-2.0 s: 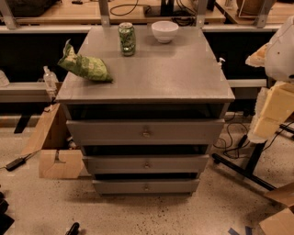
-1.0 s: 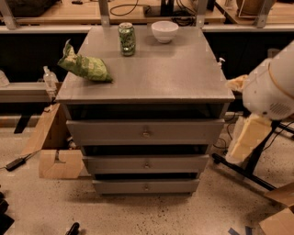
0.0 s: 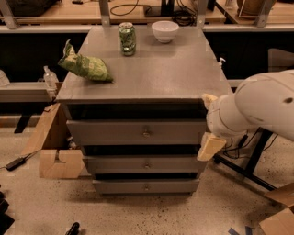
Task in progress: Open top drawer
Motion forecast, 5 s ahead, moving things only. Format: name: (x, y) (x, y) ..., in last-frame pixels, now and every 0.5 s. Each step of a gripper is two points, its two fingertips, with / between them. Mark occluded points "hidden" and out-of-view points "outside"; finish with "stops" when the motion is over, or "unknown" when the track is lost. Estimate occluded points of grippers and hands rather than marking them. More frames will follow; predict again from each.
robot gripper: (203, 96)/(201, 159) (201, 96)/(200, 159) (192, 106)/(197, 170) (190, 115)/(196, 176) (188, 117)/(192, 174) (186, 114)/(193, 168) (189, 108)/(197, 158) (192, 112)/(200, 159) (192, 118)/(198, 160) (192, 126)/(195, 155) (193, 134)/(195, 141)

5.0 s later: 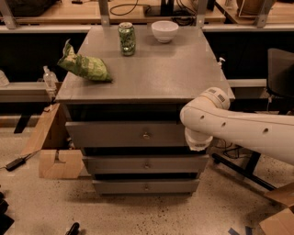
gray drawer with metal knob: (146, 127) (146, 132) (146, 133) stops
robot gripper: (193, 134)/(195, 141) (195, 137)/(196, 144) (194, 137)/(196, 144) (194, 137)/(196, 144) (194, 137)/(196, 144) (194, 137)/(196, 144) (195, 137)/(196, 144) (194, 129)/(198, 159) (194, 119)/(201, 173) (194, 122)/(200, 171) (195, 131)/(198, 164)

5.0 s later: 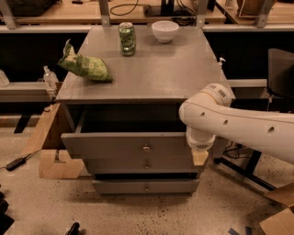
gray drawer with metal knob: (146, 134) (146, 138) (146, 141) (145, 142) (145, 144) (146, 147) (146, 148) (146, 151) stops
robot gripper: (195, 131)/(198, 164) (197, 140)/(199, 161) (198, 148)/(200, 158) (199, 149)/(201, 158) (201, 154)/(203, 163) (203, 158)/(205, 168) (203, 157)/(205, 171) (206, 166)/(208, 176) (207, 169)/(209, 179) (207, 169)/(209, 179) (207, 160)/(211, 187)

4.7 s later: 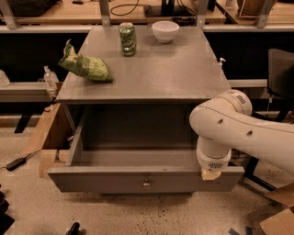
gray drawer with metal knob: (146, 152) (146, 152) (146, 152) (146, 152) (146, 152) (146, 152) (146, 152) (146, 152) (146, 152) (146, 155) (146, 161)
robot gripper: (207, 169)/(209, 179) (207, 156)/(212, 191) (206, 143)/(215, 203) (206, 132)/(216, 188) (206, 118)/(210, 146) (207, 132)/(209, 140) (205, 138)/(207, 146) (197, 152)/(198, 159) (196, 158)/(197, 165) (198, 162)/(199, 169) (200, 168)/(201, 175)

